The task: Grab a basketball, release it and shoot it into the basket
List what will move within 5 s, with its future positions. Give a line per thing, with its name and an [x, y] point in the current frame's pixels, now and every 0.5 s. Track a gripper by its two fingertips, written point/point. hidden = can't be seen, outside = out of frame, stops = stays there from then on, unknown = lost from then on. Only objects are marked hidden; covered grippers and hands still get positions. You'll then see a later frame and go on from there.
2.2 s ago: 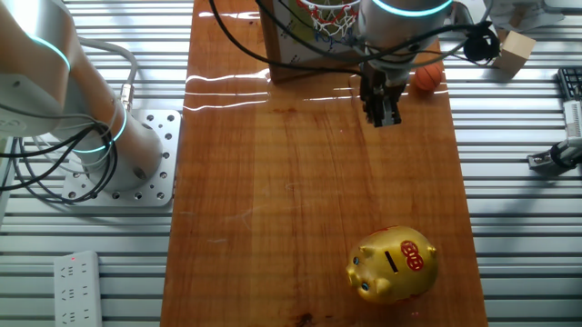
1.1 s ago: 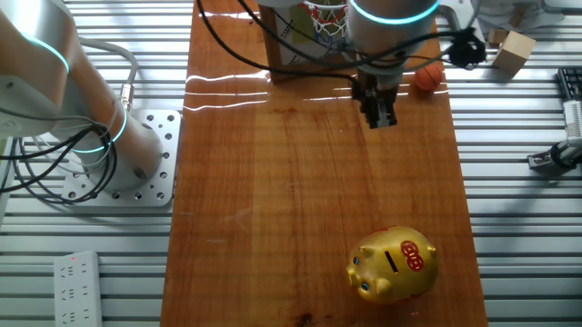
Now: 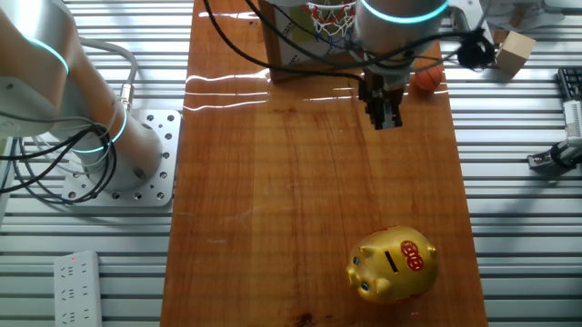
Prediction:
gripper: [376, 118]/[376, 118] [378, 118]/[378, 118] [411, 118]/[411, 118] [450, 92]/[450, 92] [457, 61]/[457, 61] [446, 41]/[446, 41] [438, 41]/[438, 41] [436, 45]/[436, 45] [433, 55]/[433, 55] [435, 60]/[435, 60] [435, 61]/[435, 61]

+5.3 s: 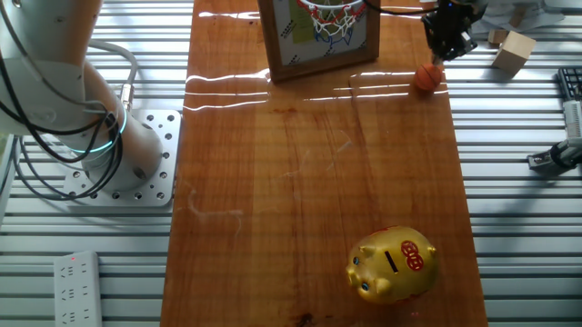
small orange basketball: [428, 76] [428, 76] [428, 76] [428, 76] [428, 76] [428, 76] [427, 76] [428, 75] [431, 67] [434, 56] [431, 39]
gripper: [435, 62]/[435, 62] [430, 58]/[441, 67] [422, 54]/[450, 78] [415, 60]/[447, 87] [413, 58]/[443, 85] [413, 65]/[439, 88] [415, 68]/[437, 89] [418, 72]/[433, 86] [423, 62]/[436, 77] [427, 49]/[439, 66] [425, 22]/[434, 42]

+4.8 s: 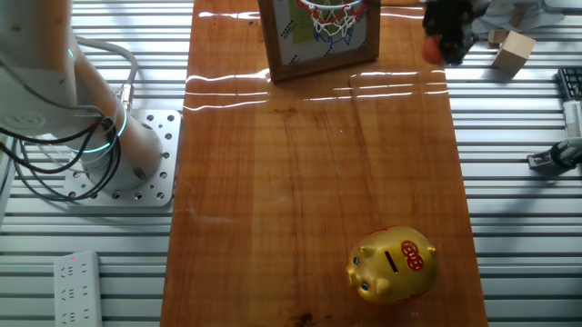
small orange basketball: [436, 50] [425, 23] [417, 6] [414, 0] [413, 0] [414, 0] [412, 0] hidden hidden hidden hidden
gripper: [429, 40]/[441, 58] [417, 13]/[425, 33] outside/[417, 9] outside/[416, 9] outside/[416, 9] outside/[420, 8] outside/[418, 9] outside/[420, 2] outside outside outside

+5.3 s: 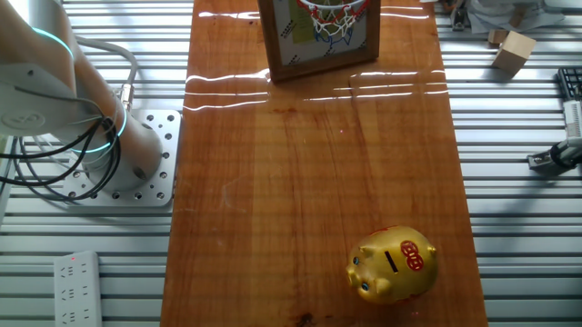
small orange basketball: hidden hidden hidden hidden hidden hidden hidden [359, 162] [335, 128] [303, 71] [315, 122]

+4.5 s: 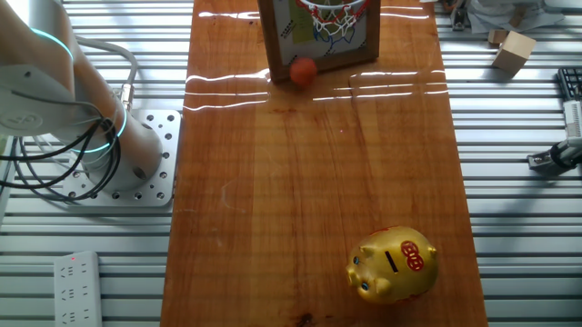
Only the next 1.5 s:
small orange basketball: [303, 71] [315, 122] [328, 173] [345, 210]
gripper: outside outside outside outside/[415, 16]

